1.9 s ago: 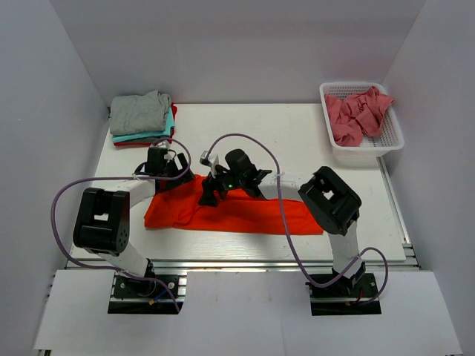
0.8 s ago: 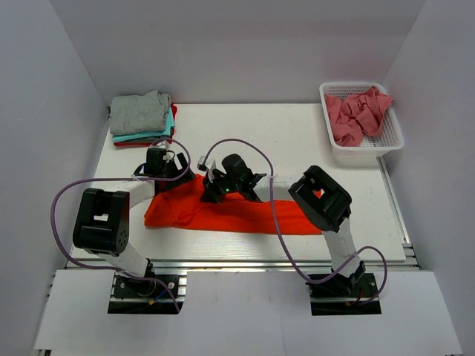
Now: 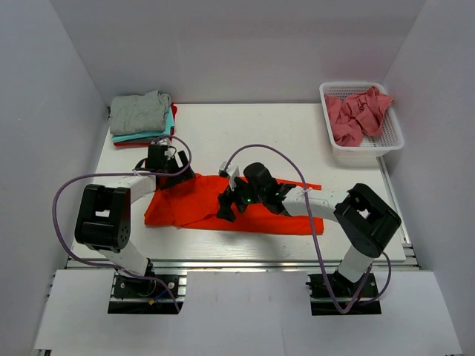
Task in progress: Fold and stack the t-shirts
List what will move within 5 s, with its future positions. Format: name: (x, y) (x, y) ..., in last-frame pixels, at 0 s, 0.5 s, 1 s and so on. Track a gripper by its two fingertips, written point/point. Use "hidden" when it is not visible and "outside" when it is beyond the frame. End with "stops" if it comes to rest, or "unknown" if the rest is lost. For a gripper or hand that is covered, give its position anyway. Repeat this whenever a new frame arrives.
orange t-shirt: (232, 205) (232, 205) (241, 202) (244, 182) (242, 170) (239, 172) stops
robot's left gripper: (175, 183)/(194, 175) (175, 173)/(195, 167) (184, 187)/(203, 181) (195, 152)/(213, 146) (220, 120)/(234, 118) (241, 119)/(254, 116) (238, 112)/(253, 110) (210, 114)/(231, 113) (197, 218)/(219, 218) (206, 239)/(219, 240) (216, 241)/(216, 241)
robot's right gripper: (216, 215)/(226, 199) (257, 194)/(277, 192) (285, 192)/(306, 196) (291, 194)/(313, 195) (270, 207)/(289, 203) (252, 247)/(265, 235) (251, 234)/(266, 222) (255, 237)/(273, 228) (255, 237)/(271, 232) (258, 236)/(267, 234) (262, 236)/(262, 236)

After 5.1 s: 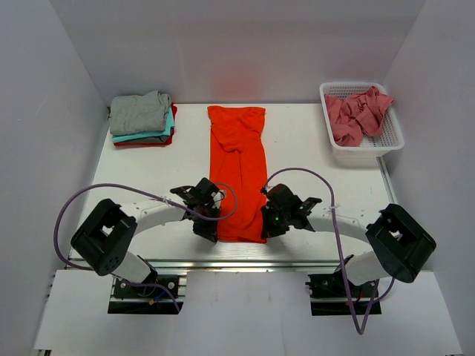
orange t-shirt: (238, 174) (238, 160) (237, 152) (238, 148) stops
robot's left gripper: (216, 240)/(216, 240) (220, 203)/(220, 203) (214, 166)/(214, 166) (215, 154)/(215, 154) (202, 136)/(223, 133) (194, 154)/(215, 152) (216, 163)/(232, 167) (218, 174)/(233, 178) (208, 170)/(226, 172) (206, 184)/(219, 184) (213, 183)/(217, 183)
robot's right gripper: (262, 236)/(262, 236) (256, 198)/(256, 198) (261, 163)/(261, 163) (262, 154)/(262, 154) (252, 130)/(265, 129) (247, 161)/(264, 156) (232, 163)/(248, 160) (229, 133)/(245, 134) (249, 133)/(268, 134) (265, 172)/(282, 173) (260, 184)/(268, 185)

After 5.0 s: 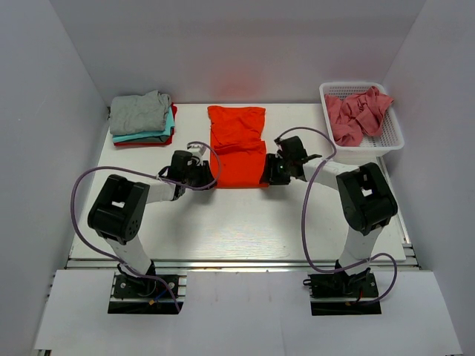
orange t-shirt: (238, 147) (236, 157) (237, 178) (235, 182) (237, 178) (234, 174) (233, 172) (233, 172) (236, 170) (224, 156) (189, 130)
robot's left gripper: (211, 182)/(217, 183) (217, 192)/(217, 192) (214, 190)/(214, 190) (208, 174)/(208, 174) (209, 157)/(209, 157) (204, 154)/(207, 153) (191, 164)/(210, 158) (201, 172)/(220, 170) (219, 173)/(223, 173) (221, 138)/(221, 138) (190, 107)/(190, 107)
robot's right gripper: (260, 182)/(269, 183) (267, 192)/(267, 192) (273, 189)/(273, 189) (269, 175)/(269, 175) (268, 158)/(268, 158) (259, 150)/(259, 150) (252, 144)/(269, 144) (261, 166)/(278, 165) (268, 160)/(286, 159) (280, 157)/(300, 157) (284, 154)/(303, 155)

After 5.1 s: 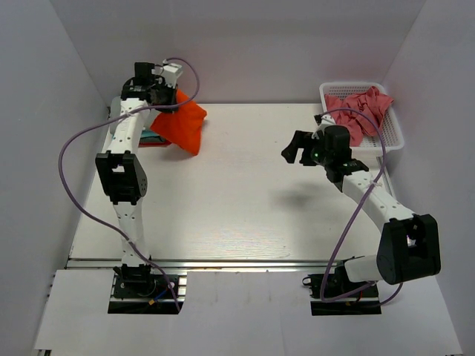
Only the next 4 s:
orange t-shirt: (180, 123) (158, 110) (149, 104) (139, 107) (137, 110) stops
robot's left gripper: (177, 108)/(177, 108) (151, 96)/(151, 96) (134, 84)/(134, 84) (125, 100)/(125, 100) (107, 95)/(126, 94) (90, 100)/(111, 91) (112, 86)/(132, 82) (120, 108)/(137, 103) (120, 92)/(138, 87)
robot's right gripper: (283, 152)/(302, 153) (274, 150)/(292, 152) (275, 145)/(293, 149) (272, 143)/(290, 147) (270, 146)/(288, 150) (275, 148)/(294, 150) (274, 153)/(293, 155) (271, 151)/(290, 153) (269, 152)/(288, 154)

